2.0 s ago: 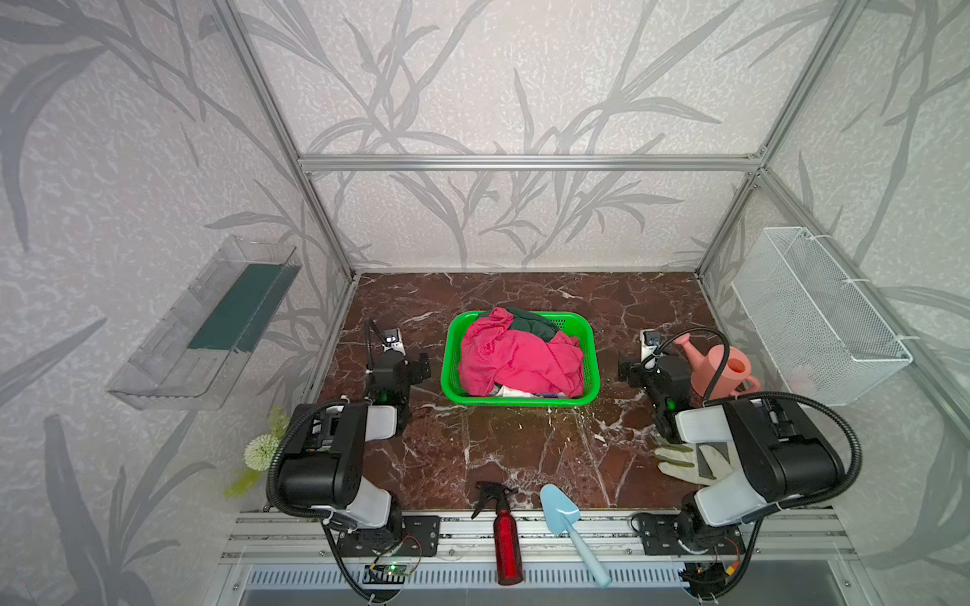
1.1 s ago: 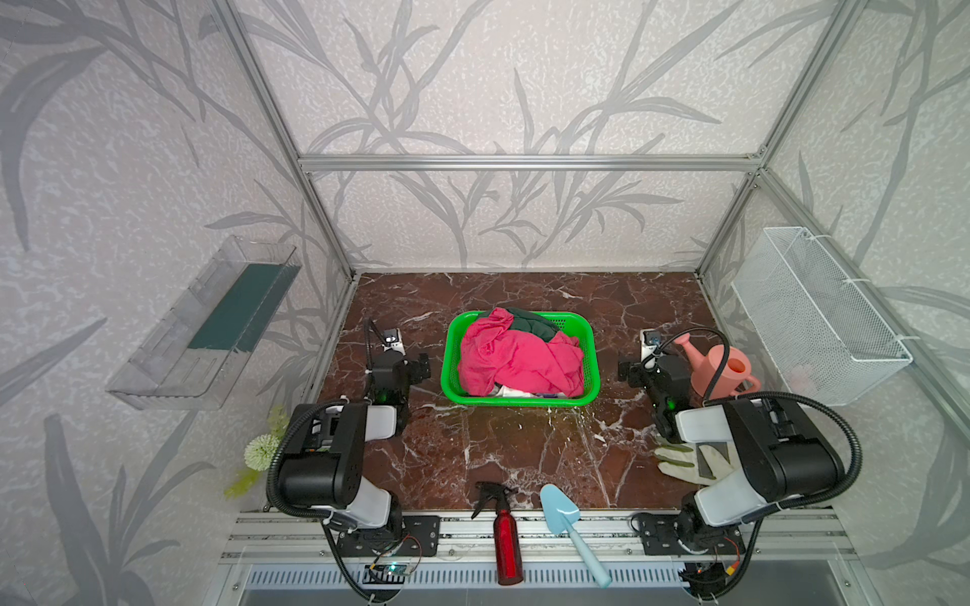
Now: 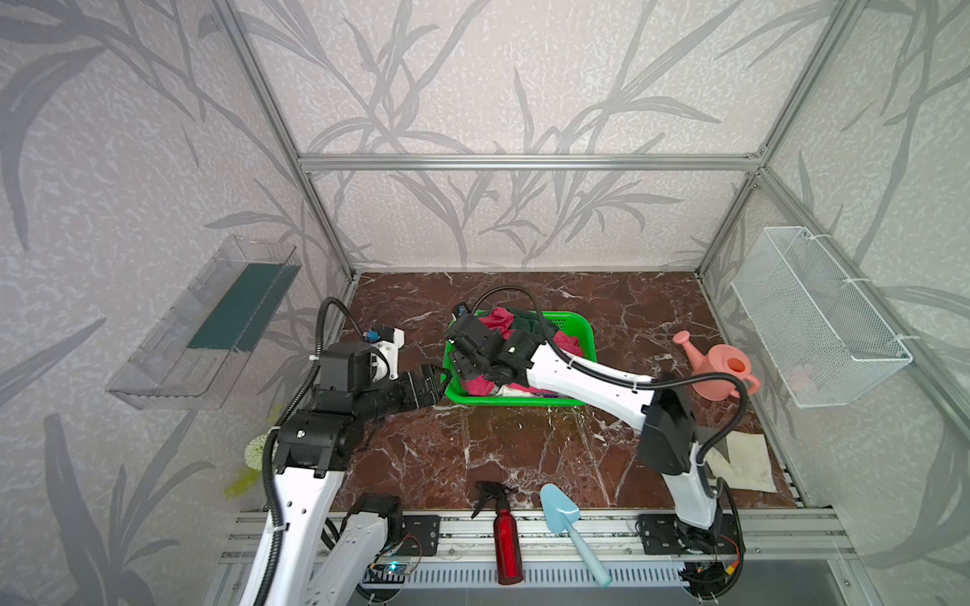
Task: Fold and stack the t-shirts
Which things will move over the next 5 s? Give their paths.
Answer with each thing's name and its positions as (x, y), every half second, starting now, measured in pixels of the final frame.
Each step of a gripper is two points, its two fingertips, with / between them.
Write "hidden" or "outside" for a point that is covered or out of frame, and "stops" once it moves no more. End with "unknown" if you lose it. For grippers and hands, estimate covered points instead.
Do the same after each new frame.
green plastic basket: (520, 359) (520, 359) (523, 358) (543, 348) (597, 318) (631, 302) (633, 298) stops
pink t-shirt: (518, 358) (518, 358) (523, 356) (543, 345) (594, 316) (627, 299) (629, 297) (632, 294) stops
dark green garment: (532, 324) (532, 324) (535, 323) (552, 315) (600, 288) (638, 273) (642, 271) stops
robot's left gripper: (415, 382)/(450, 374) (392, 403)/(429, 387) (390, 403)/(427, 387) (392, 399)/(428, 383) (398, 390)/(433, 375) (404, 380)/(437, 364) (404, 378)/(437, 362) (404, 377)/(437, 360) (405, 378)/(438, 362) stops
robot's right gripper: (458, 356)/(487, 342) (433, 360)/(457, 350) (441, 363)/(455, 358) (467, 354)/(475, 351) (529, 322)/(533, 321) (562, 290)/(566, 289) (562, 285)/(565, 283) (544, 305)/(552, 300) (547, 304)/(563, 297) (558, 284)/(575, 281) (568, 295)/(576, 294)

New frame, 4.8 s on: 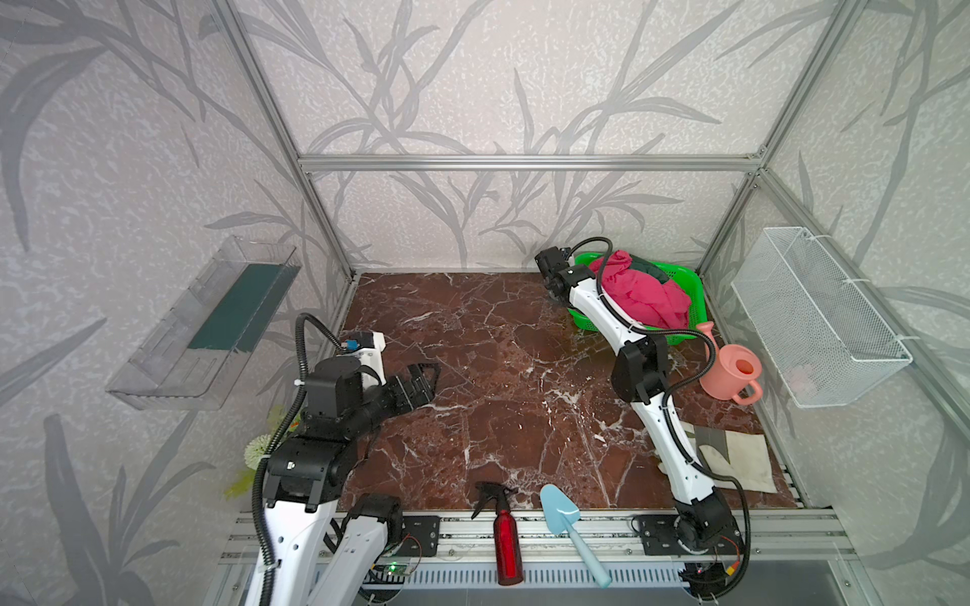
green plastic basket: (638, 297) (638, 292) (632, 285) (655, 283) stops
pink t-shirt: (637, 294) (635, 289) (627, 280) (652, 277) (653, 277) (650, 277) (649, 277) (646, 275) (564, 254) (535, 275) (536, 313)
robot's left gripper: (405, 379)/(440, 367) (405, 380)/(440, 368) (408, 378)/(441, 365) (438, 354)/(466, 351) (486, 325)/(515, 331) (502, 327)/(532, 335) (502, 326)/(532, 334) (502, 326)/(532, 334) (494, 321)/(525, 330) (447, 349)/(486, 355) (470, 392)/(494, 391)
robot's right gripper: (567, 292)/(582, 291) (564, 296)/(569, 295) (565, 294)/(570, 293) (589, 288)/(594, 287) (587, 288)/(607, 284) (622, 255)/(647, 256) (632, 271)/(649, 273) (640, 268)/(640, 268) (582, 200)/(583, 199) (540, 284)/(541, 283) (570, 334)/(596, 334)

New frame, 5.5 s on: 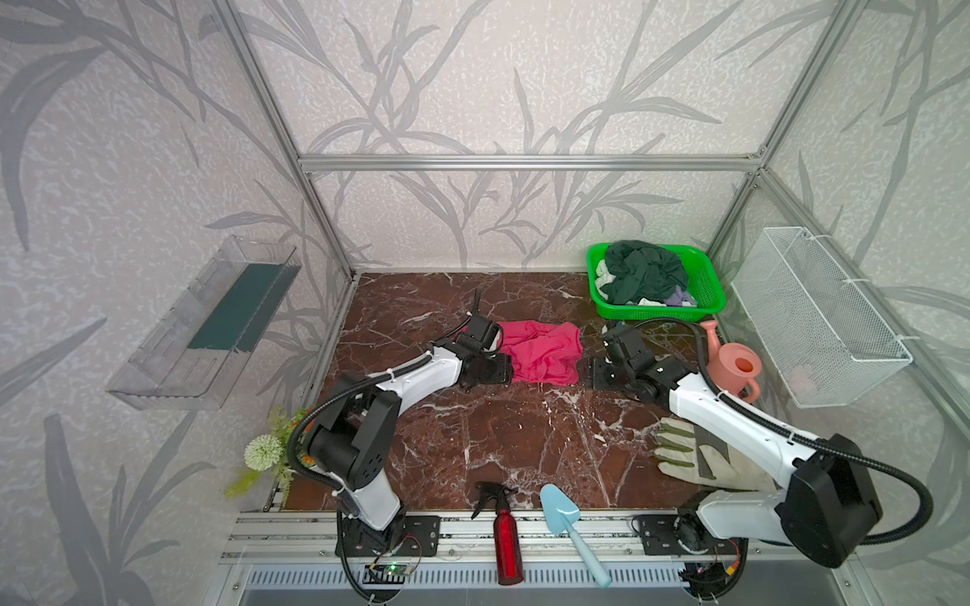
pink t-shirt: (538, 351) (533, 350) (537, 334) (514, 330) (470, 353) (467, 355) (467, 355) (467, 355) (475, 355) (485, 350) (499, 339)
robot's left gripper: (492, 375)/(514, 374) (509, 363)/(509, 363) (560, 295)/(561, 295) (520, 257)/(521, 257) (410, 339)/(427, 333) (447, 392)/(464, 389) (453, 389)/(465, 387) (454, 386)/(454, 386) (445, 365)/(446, 365) (444, 367)/(444, 367) (426, 326)/(427, 326)
robot's right gripper: (584, 371)/(611, 372) (570, 379)/(602, 379) (580, 368)/(617, 371) (592, 366)/(630, 369) (576, 372)/(613, 373) (559, 374)/(593, 373) (556, 378)/(589, 378) (546, 374)/(572, 374) (534, 370)/(549, 369) (538, 371)/(539, 370) (556, 304)/(557, 304)

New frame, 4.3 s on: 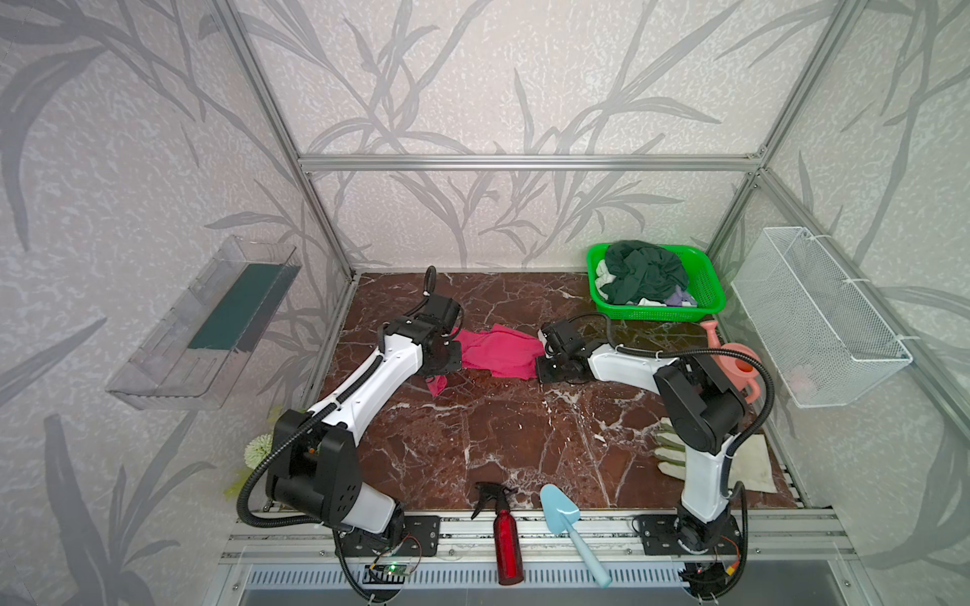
pink t-shirt: (479, 355) (493, 344) (505, 334) (506, 325) (509, 320) (516, 331) (514, 330) (514, 339) stops
robot's left gripper: (445, 366)/(445, 366) (438, 347)/(439, 347) (424, 304)/(424, 304) (412, 204)/(413, 204) (460, 387)/(460, 387) (487, 384)/(487, 384) (440, 365)/(440, 365) (512, 372)/(522, 374) (454, 371)/(465, 369) (464, 373)/(473, 370) (471, 370)/(471, 370)
robot's right gripper: (538, 373)/(540, 373) (543, 344)/(544, 343) (559, 279)/(560, 279) (566, 216)/(567, 215) (579, 340)/(579, 340) (589, 364)/(590, 364) (567, 370)/(568, 370) (583, 383)/(584, 383) stops

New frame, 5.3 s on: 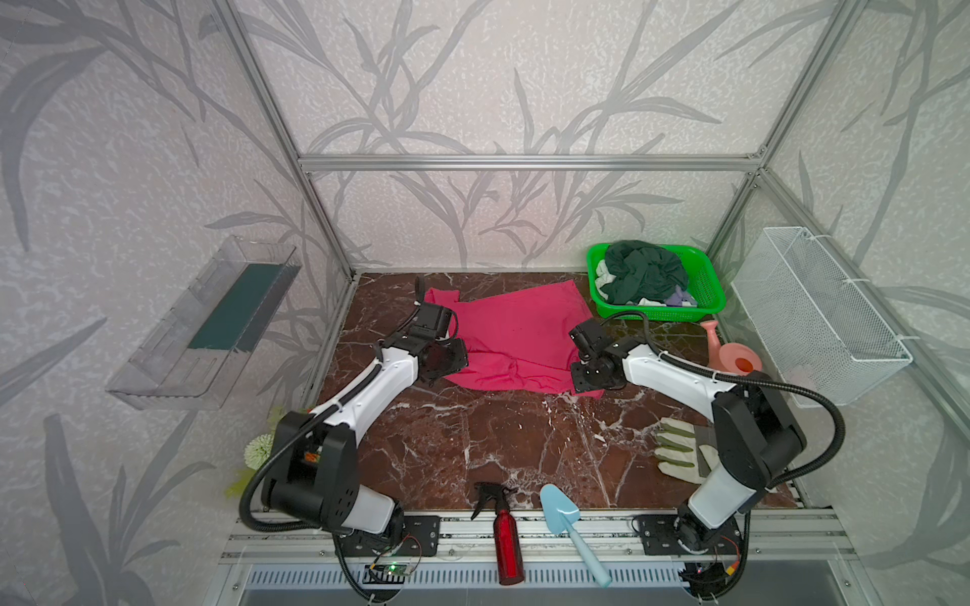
pink t-shirt: (514, 339) (515, 344) (513, 344) (511, 344) (510, 337) (500, 324) (477, 307) (454, 342) (463, 389) (494, 423) (493, 405)
robot's left gripper: (459, 362)/(459, 362) (418, 365)/(418, 365) (412, 366)/(412, 366) (412, 366)/(412, 366) (398, 347)/(398, 347) (358, 258)/(358, 258) (279, 188)/(279, 188) (141, 183)/(142, 183) (320, 225)/(320, 225) (380, 307)/(380, 307) (403, 285)/(403, 285)
robot's right gripper: (576, 382)/(595, 379) (602, 401)/(618, 402) (589, 400)/(601, 402) (591, 385)/(592, 385) (612, 363)/(613, 363) (622, 276)/(623, 276) (635, 223)/(636, 223) (685, 194)/(686, 194) (606, 268)/(607, 268) (580, 342)/(581, 342) (572, 303)/(573, 303)

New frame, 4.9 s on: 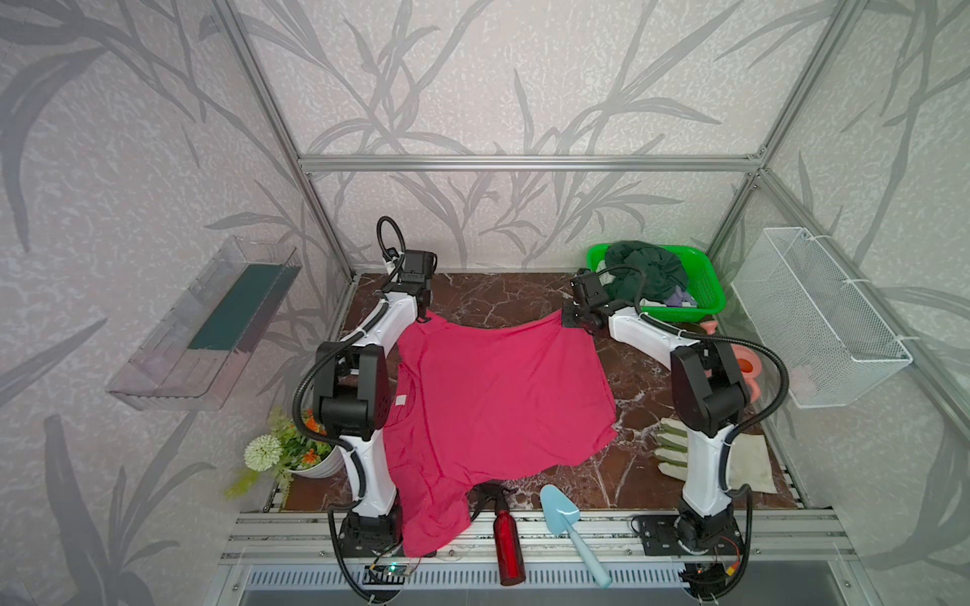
pink t-shirt: (493, 409) (494, 386) (495, 386) (496, 385) (497, 385) (497, 381) stops
robot's left gripper: (398, 292)/(398, 292) (412, 283)/(419, 281) (432, 322)/(439, 319) (436, 319)/(443, 316) (443, 313)/(443, 313) (453, 275)/(459, 272) (452, 304)/(460, 302) (438, 379)/(447, 376) (433, 383)/(441, 379) (426, 388)/(434, 384) (424, 415)/(433, 410)
robot's right gripper: (573, 312)/(573, 312) (563, 296)/(589, 297) (585, 364)/(614, 363) (590, 370)/(619, 371) (592, 373)/(621, 375) (601, 382)/(630, 386) (621, 391)/(641, 396) (612, 389)/(622, 392) (619, 377)/(620, 377) (615, 378)/(630, 379) (620, 402)/(634, 402)

